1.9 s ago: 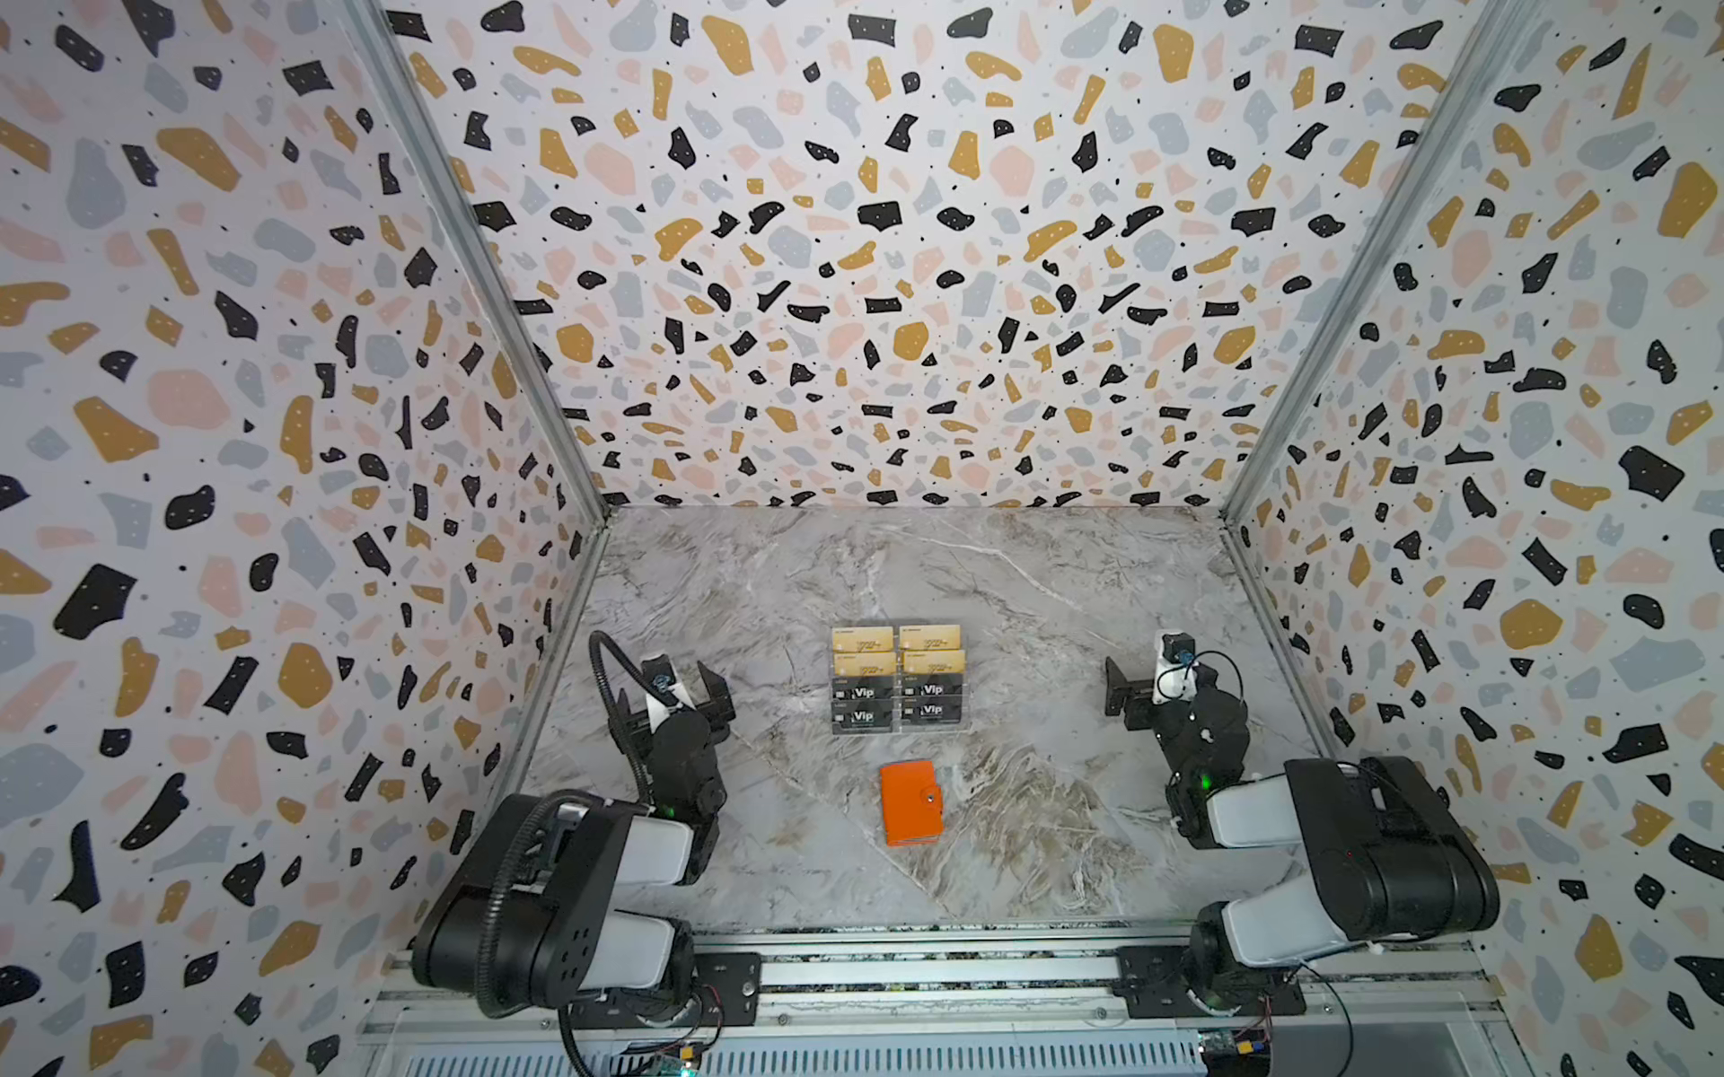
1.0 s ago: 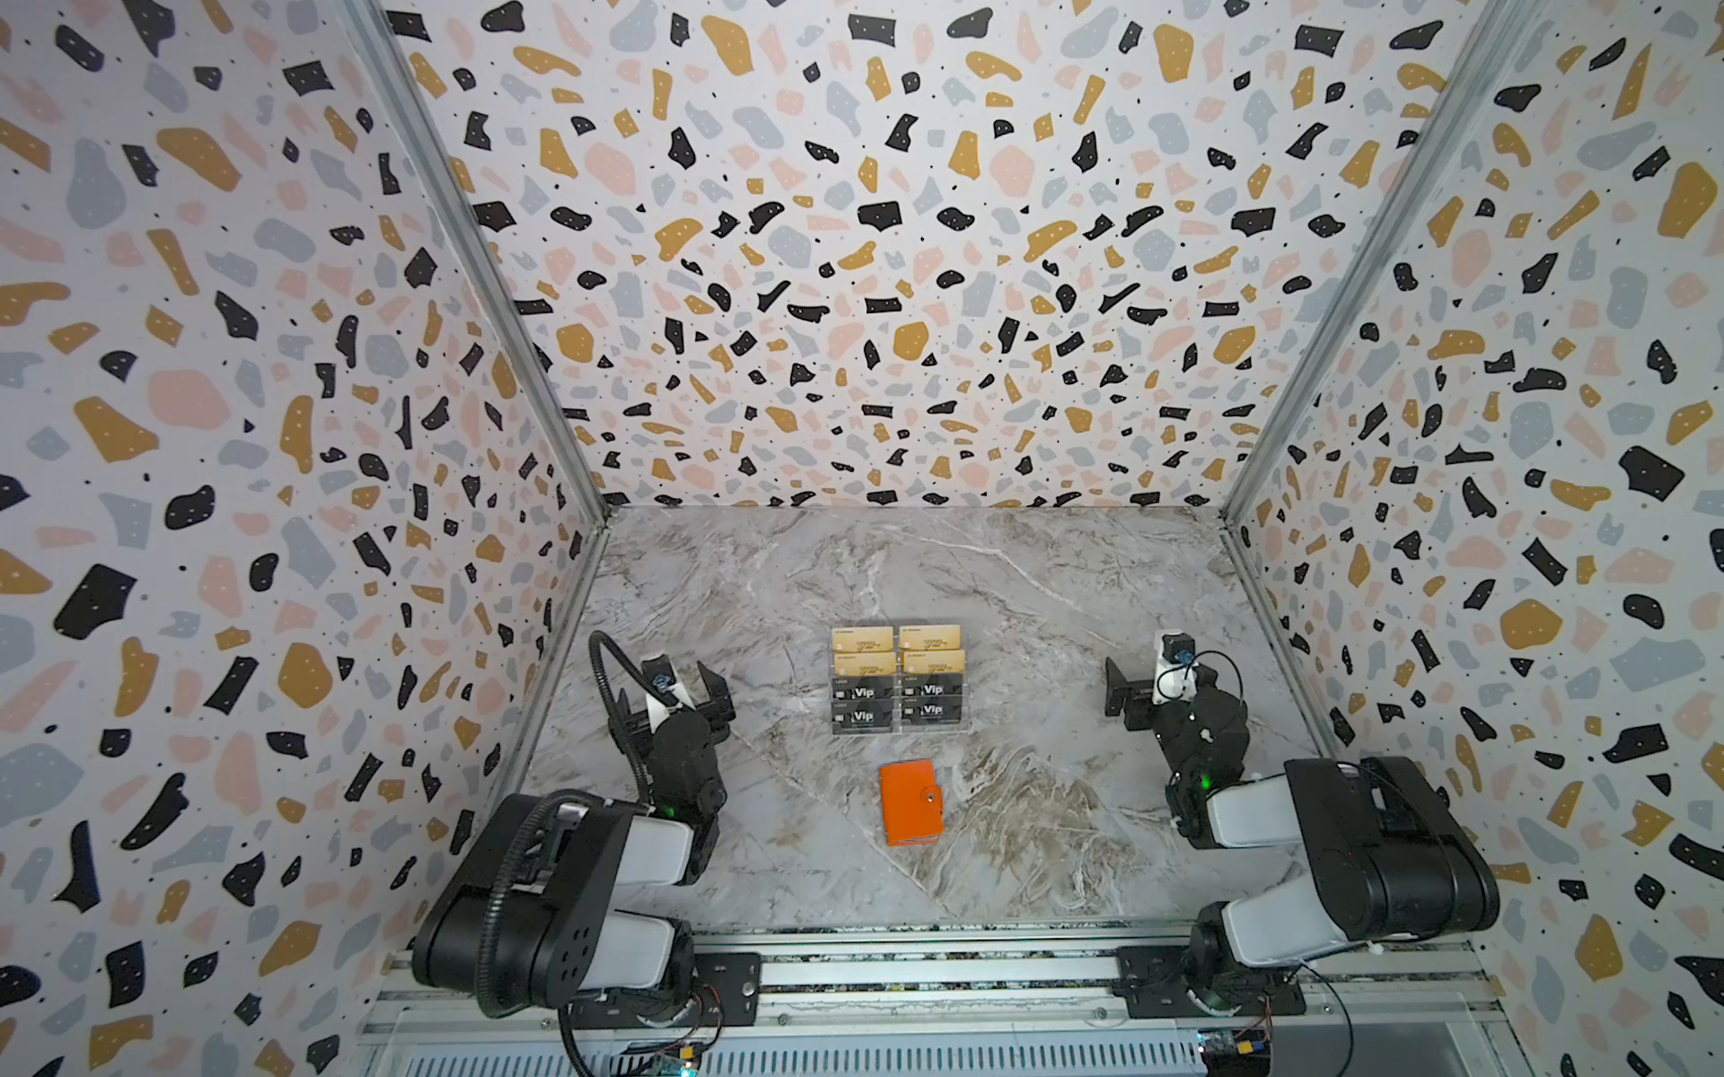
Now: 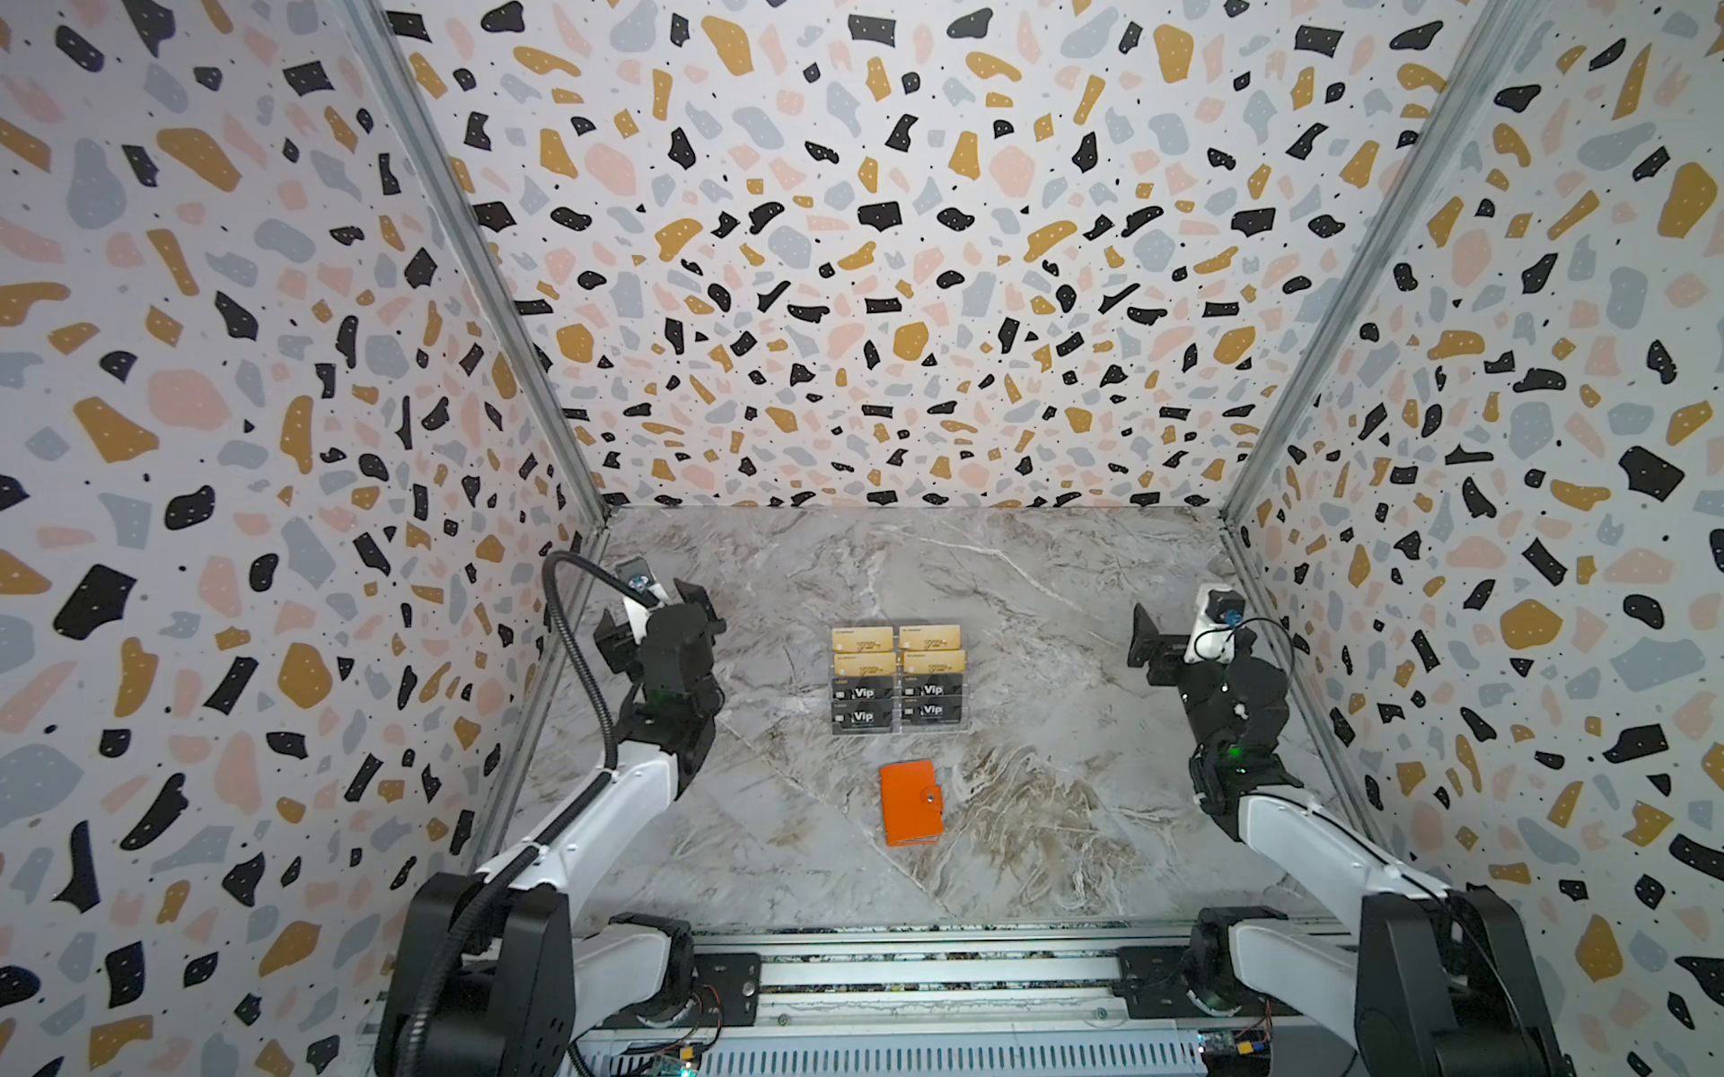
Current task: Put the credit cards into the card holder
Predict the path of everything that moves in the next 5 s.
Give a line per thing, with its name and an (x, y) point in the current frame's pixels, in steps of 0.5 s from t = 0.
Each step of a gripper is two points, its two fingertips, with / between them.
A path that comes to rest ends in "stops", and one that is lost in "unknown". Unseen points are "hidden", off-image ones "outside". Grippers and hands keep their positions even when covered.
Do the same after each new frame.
orange card holder: (910, 800) (910, 800) (910, 800) (910, 800) (910, 800) (910, 800) (910, 800) (913, 798) (913, 797) (909, 769) (906, 763)
robot's left gripper: (609, 610)/(672, 582) (674, 651)/(723, 635) (798, 736)/(837, 736) (846, 782)/(881, 784) (867, 801)/(900, 801) (871, 808)/(901, 805) (882, 806)/(908, 800) (897, 803)/(917, 797) (904, 804)/(915, 801) (905, 773)/(908, 772) (906, 768)/(910, 767)
robot's right gripper: (1141, 602)/(1209, 602) (1022, 636)/(1060, 628) (928, 794)/(952, 785) (919, 790)/(935, 784) (927, 804)/(942, 799) (930, 802)/(942, 798) (929, 803)/(940, 798) (926, 804)/(937, 800) (926, 805)/(936, 800) (937, 786)/(950, 780) (915, 772)/(937, 764)

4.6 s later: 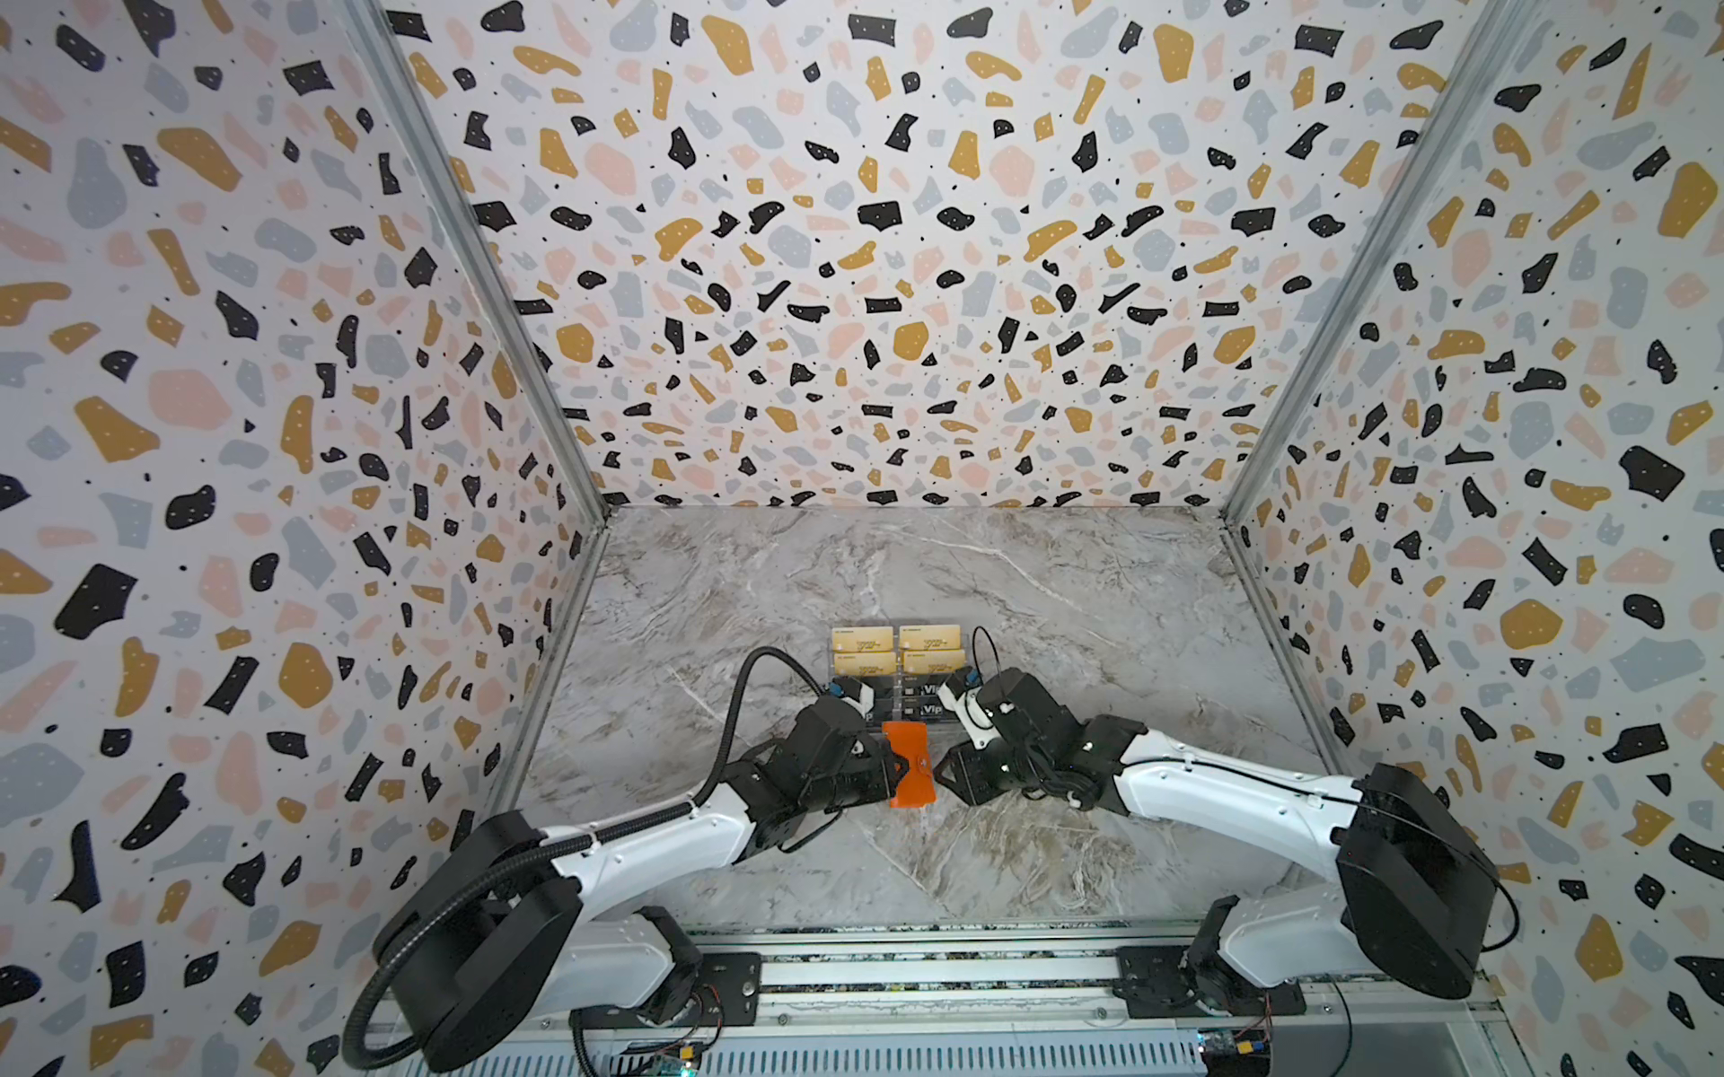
orange card holder: (908, 762) (905, 763) (902, 764) (900, 765) (913, 762) (922, 770) (928, 773) (933, 768) (941, 763) (950, 762) (957, 760)
robot's left gripper: (903, 768)/(907, 767) (905, 770)/(908, 769) (901, 771)/(905, 770) (901, 768)/(906, 768) (912, 768)/(916, 767) (921, 775)/(925, 774) (921, 774)/(925, 774) (928, 771)/(931, 771) (934, 768)/(937, 767) (944, 765)/(947, 764) (951, 762)/(954, 761)
robot's right gripper: (933, 775)/(948, 769) (913, 773)/(934, 765) (916, 763)/(922, 761) (919, 760)/(920, 760) (943, 758)/(943, 758) (945, 767)/(956, 764) (950, 769)/(959, 766) (954, 775)/(962, 771) (959, 782)/(967, 775) (971, 782)/(976, 773) (976, 782)/(975, 777)

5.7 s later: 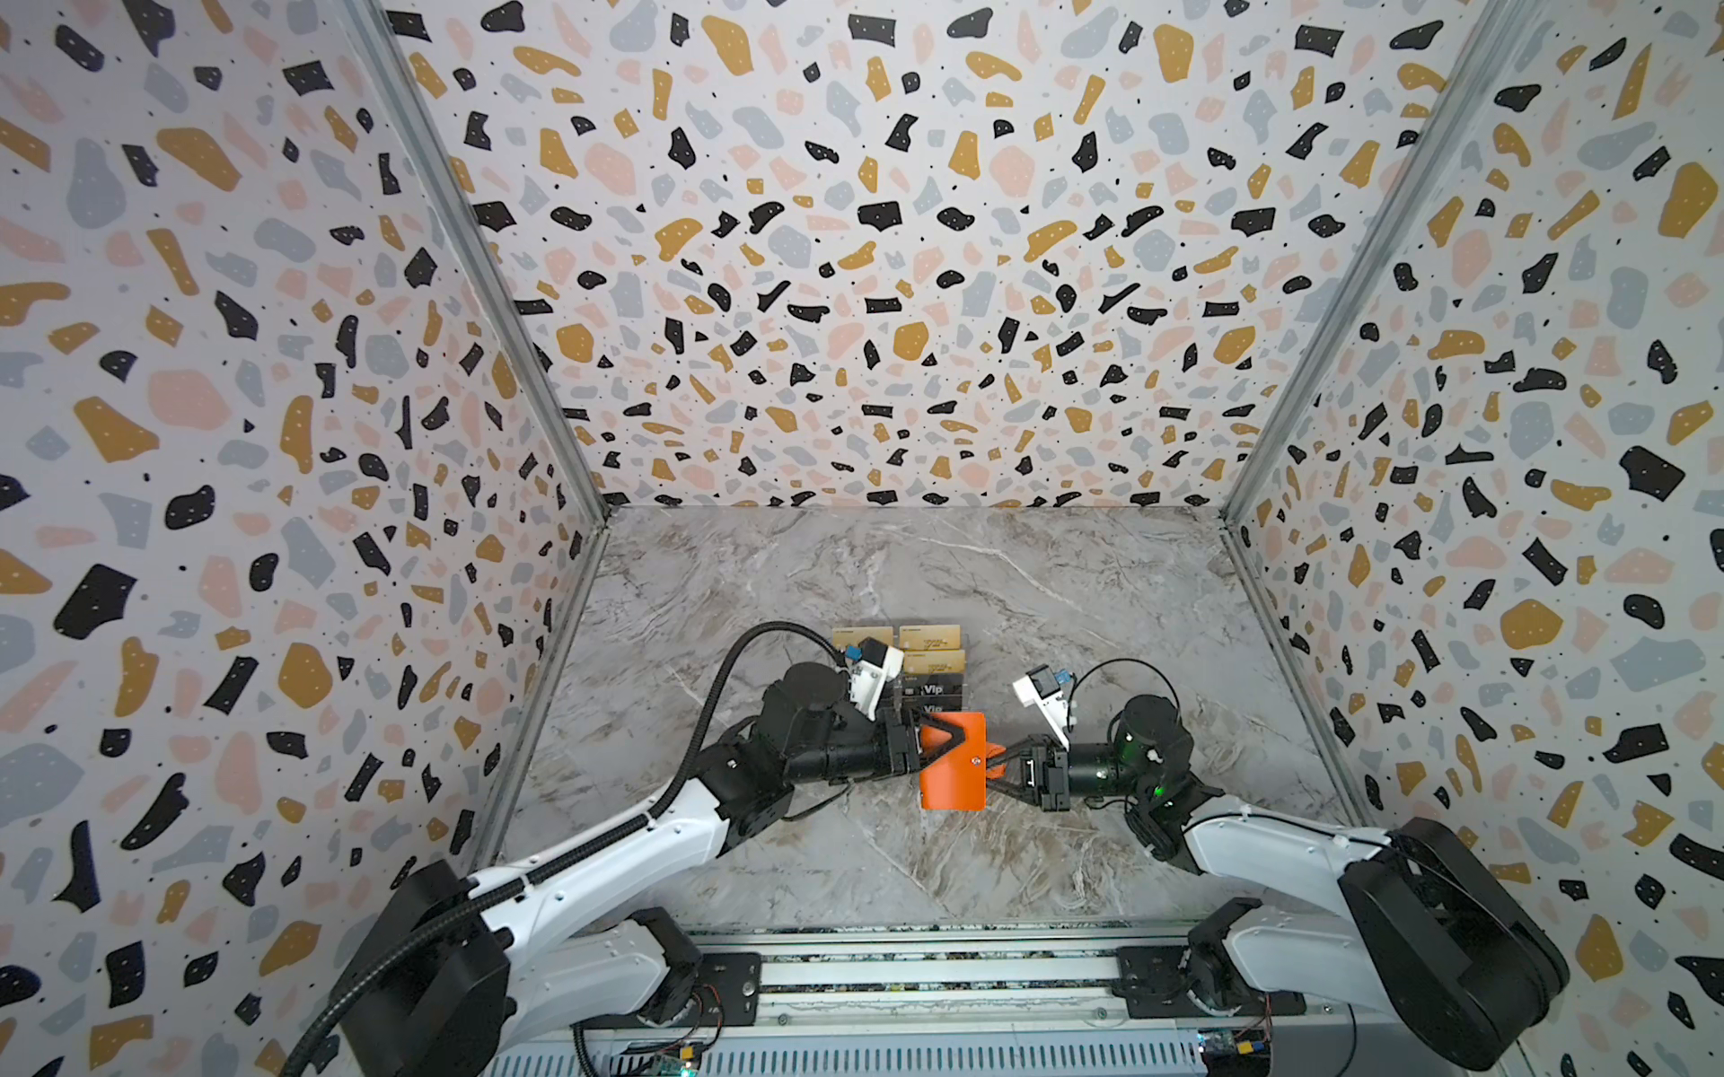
orange card holder: (954, 762) (948, 765) (946, 761) (945, 759) (945, 759) (945, 759) (938, 773) (929, 794) (921, 802) stops
robot's left gripper: (939, 740)/(961, 734) (915, 709)/(953, 706) (948, 744)/(986, 750) (939, 755)/(971, 762) (933, 757)/(946, 760) (911, 752)/(912, 752) (899, 774)/(899, 774) (894, 795)/(894, 795) (891, 799)/(891, 799) (880, 796)/(880, 796) (871, 802)/(871, 802)
robot's right gripper: (973, 779)/(973, 778) (967, 778)/(967, 778) (965, 774)/(965, 774) (964, 771)/(964, 770) (967, 766)/(967, 766) (968, 767)/(968, 766) (969, 783)/(969, 783) (971, 801)/(975, 801) (983, 793)/(991, 791) (933, 787)/(938, 783) (928, 805)/(932, 802)

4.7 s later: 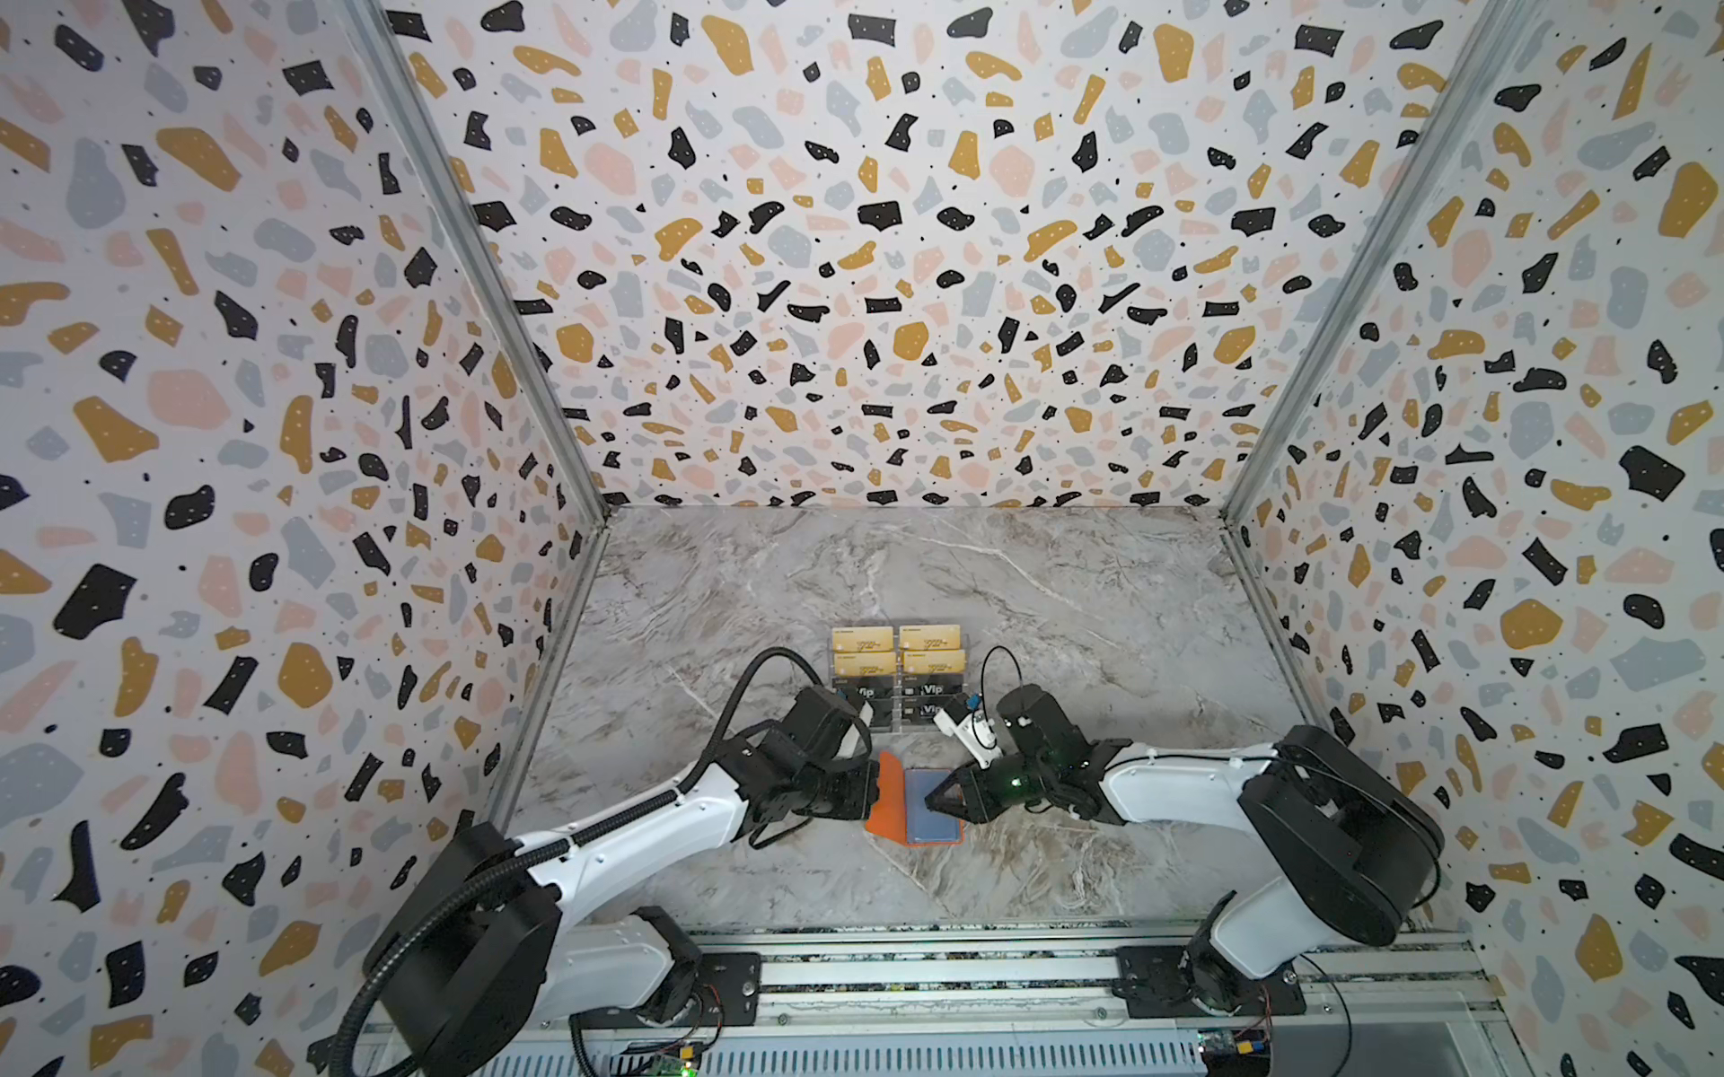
robot's left gripper: (877, 796)/(877, 796) (860, 804)/(870, 803) (897, 752)/(915, 750) (886, 790)/(896, 789) (858, 810)/(864, 810) (861, 810)/(867, 810) (886, 762)/(896, 760) (911, 779)/(919, 779) (903, 807)/(910, 808) stops

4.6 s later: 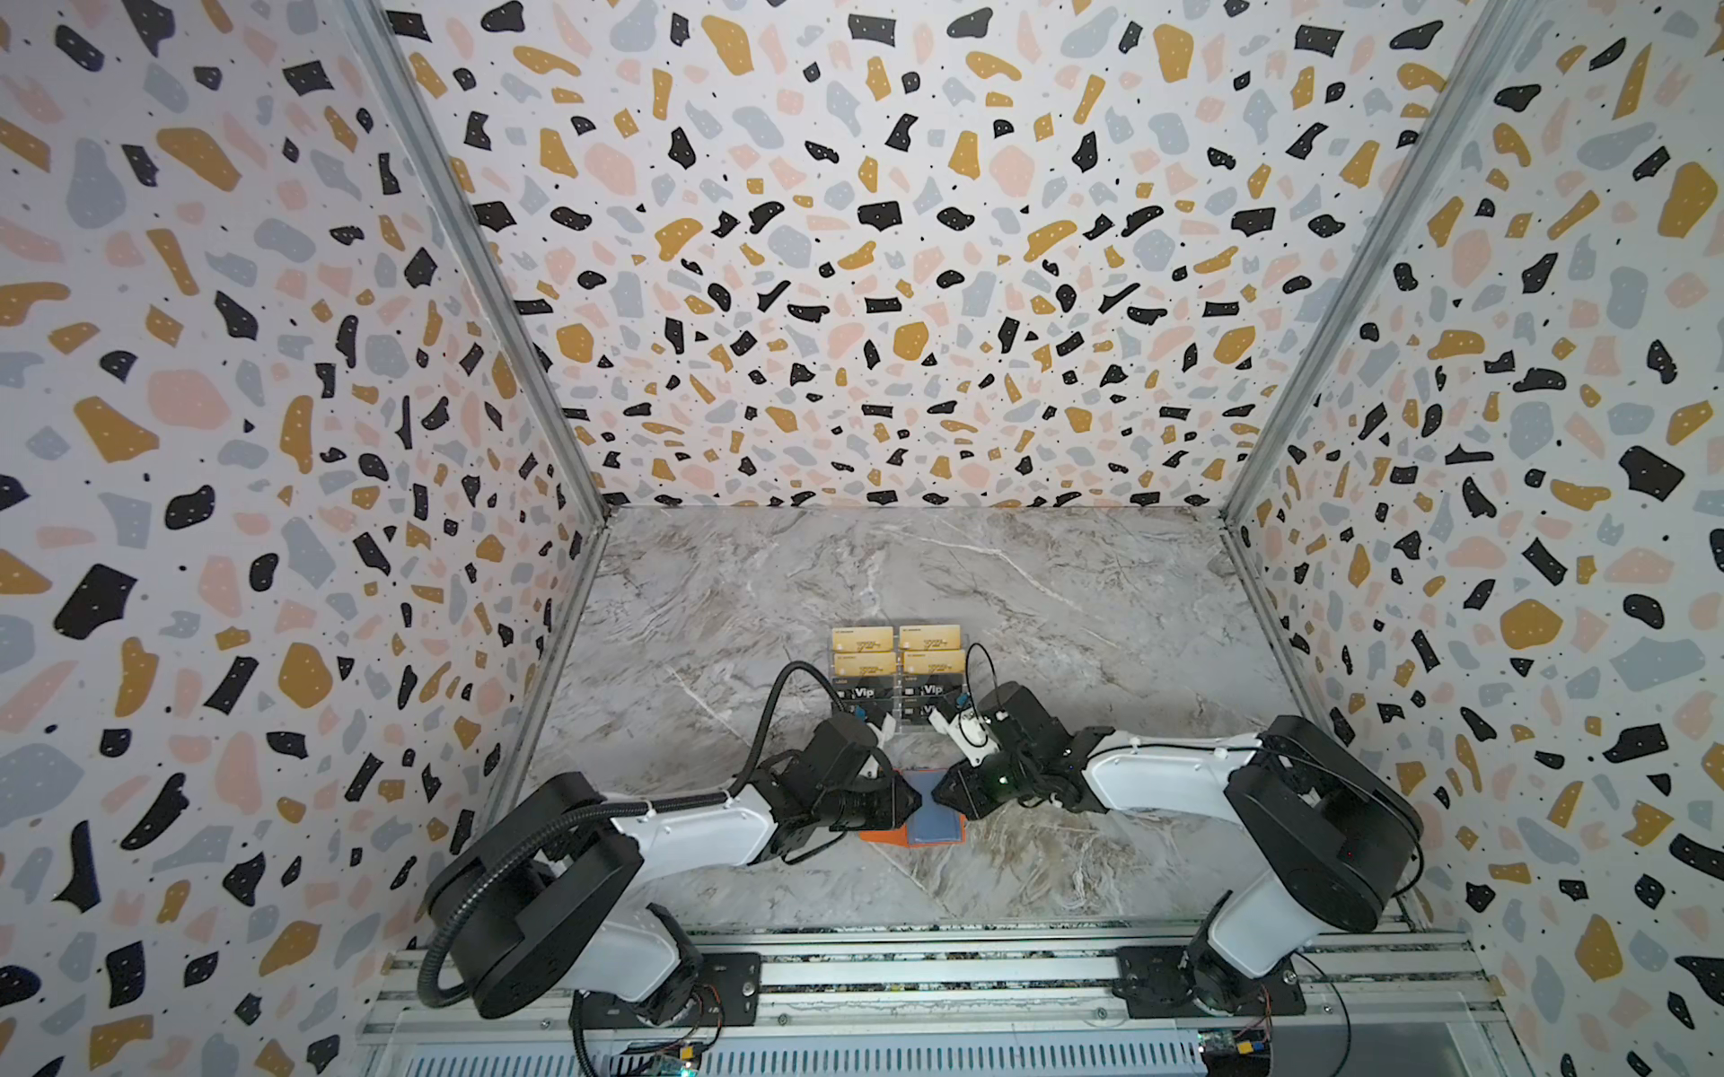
robot's left gripper: (909, 802)/(920, 801) (910, 802)/(921, 801) (914, 804)/(926, 801) (920, 808)/(931, 803) (925, 807)/(927, 806) (924, 805)/(924, 805) (921, 807)/(921, 807) (923, 807)/(923, 807) (908, 801)/(931, 794) (849, 761)/(883, 756) (850, 797)/(881, 794)
robot's right gripper: (933, 795)/(939, 791) (934, 794)/(940, 791) (934, 794)/(940, 790) (934, 794)/(940, 791) (936, 795)/(942, 792) (946, 785)/(952, 782) (951, 787)/(956, 784) (939, 802)/(944, 799) (931, 807)/(936, 804) (908, 811)/(918, 803) (897, 813)/(906, 806)

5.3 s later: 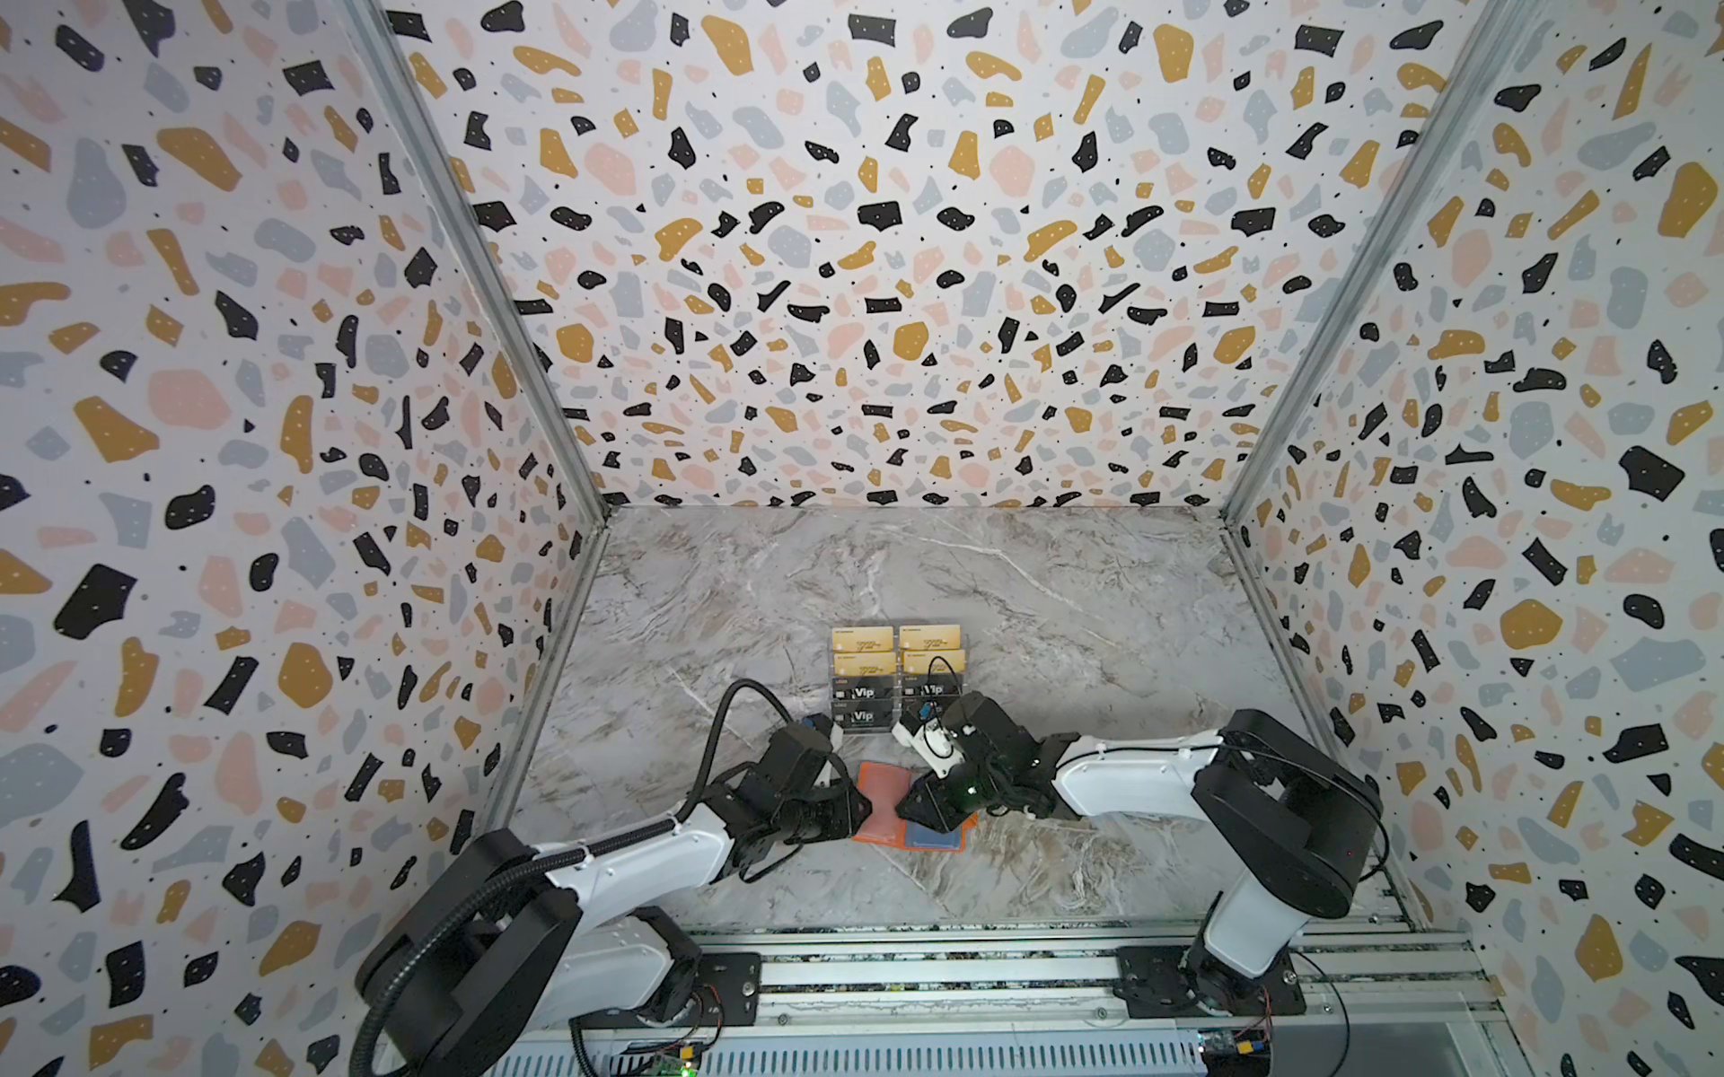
robot's right gripper: (896, 812)/(905, 806) (893, 812)/(901, 806) (893, 812)/(900, 806) (910, 801)/(917, 795) (895, 714)/(906, 701) (914, 691)/(923, 679) (919, 698)/(926, 688) stops

